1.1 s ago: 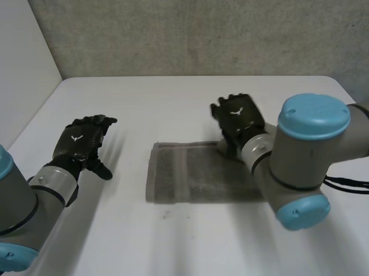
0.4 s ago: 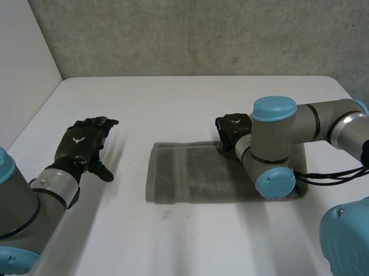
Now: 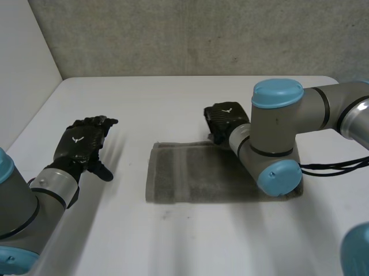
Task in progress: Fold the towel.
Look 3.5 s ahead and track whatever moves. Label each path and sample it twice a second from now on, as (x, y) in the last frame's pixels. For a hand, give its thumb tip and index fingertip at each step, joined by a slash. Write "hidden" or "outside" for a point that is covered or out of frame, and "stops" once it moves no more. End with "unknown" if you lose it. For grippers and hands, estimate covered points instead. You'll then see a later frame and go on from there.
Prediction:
gray towel: (227, 167) (215, 170) (214, 170) (213, 170) (212, 170) (208, 172) (201, 174) (194, 176)
left robot hand: (110, 178)/(116, 121) (108, 178)/(115, 121) (110, 181)/(117, 124) (125, 172)/(133, 112) (135, 169)/(145, 107) (143, 176)/(152, 116) (153, 185)/(161, 128) (163, 194)/(170, 140)
right robot hand: (216, 142)/(207, 117) (158, 189)/(140, 160) (235, 171)/(222, 140) (279, 193)/(267, 166) (277, 202)/(263, 173) (266, 200)/(252, 167) (247, 195)/(232, 155) (227, 189)/(212, 142)

